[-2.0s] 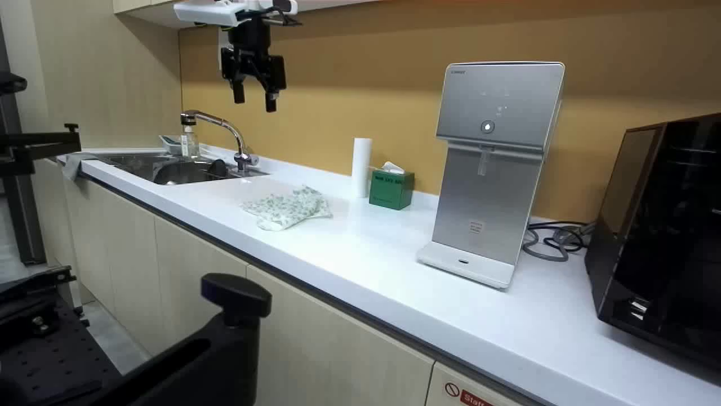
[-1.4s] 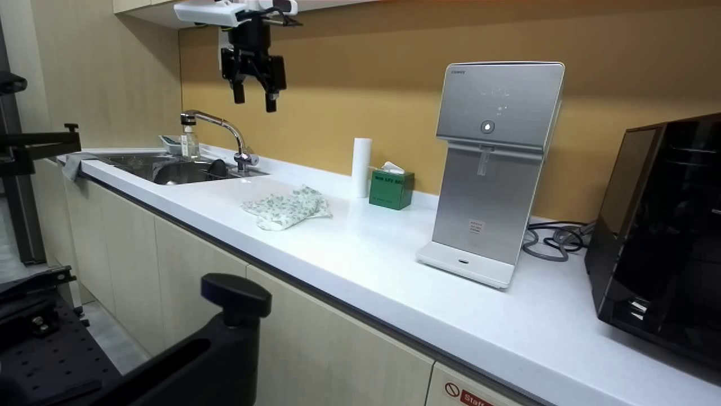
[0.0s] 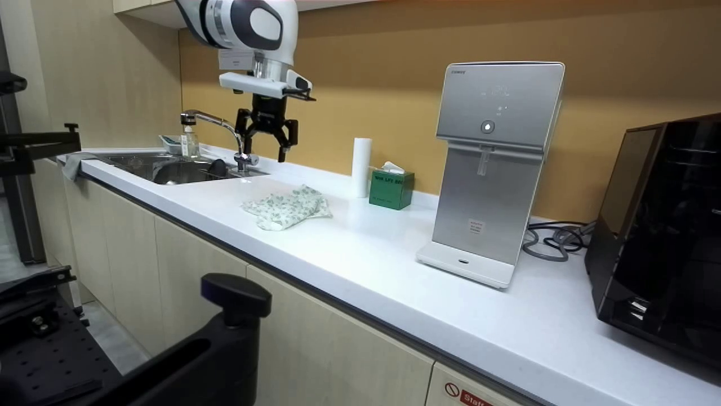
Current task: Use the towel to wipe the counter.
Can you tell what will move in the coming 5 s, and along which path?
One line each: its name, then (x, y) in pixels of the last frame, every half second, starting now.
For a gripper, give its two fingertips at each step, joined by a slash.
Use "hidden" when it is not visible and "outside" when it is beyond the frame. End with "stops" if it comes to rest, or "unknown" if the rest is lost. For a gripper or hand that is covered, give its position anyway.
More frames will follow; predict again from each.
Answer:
green-patterned white towel: (287, 209) (287, 209) (287, 209) (287, 209) (287, 209) (287, 209) (311, 215) (321, 219) (332, 223) (362, 233) (377, 240)
gripper: (280, 162)/(248, 155) (285, 175)/(254, 167) (292, 189)/(261, 183) (297, 207)/(267, 202) (290, 215)/(270, 212) (285, 214)/(282, 213) (315, 216)/(314, 216) (334, 220)/(333, 219) (341, 224)/(340, 223) (385, 231)/(384, 230) (391, 241)/(390, 241)

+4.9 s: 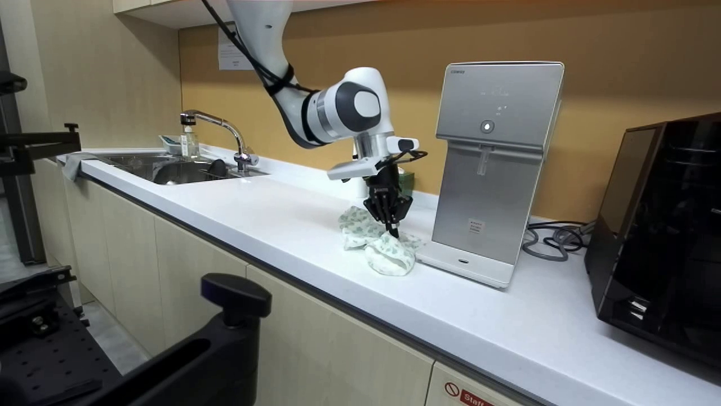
green-patterned white towel: (381, 241) (352, 232) (319, 227) (325, 230) (357, 238) (390, 254) (375, 249) (337, 233) (299, 229) (297, 229) (301, 223)
gripper: (396, 239)/(394, 239) (353, 239)/(352, 239) (304, 229)/(303, 229) (299, 229)/(298, 229) (362, 243)/(361, 243) (412, 265)/(411, 264) (382, 253)/(381, 253) (321, 235)/(320, 234) (279, 228)/(278, 228) (277, 228)/(276, 227) (282, 223)/(281, 223)

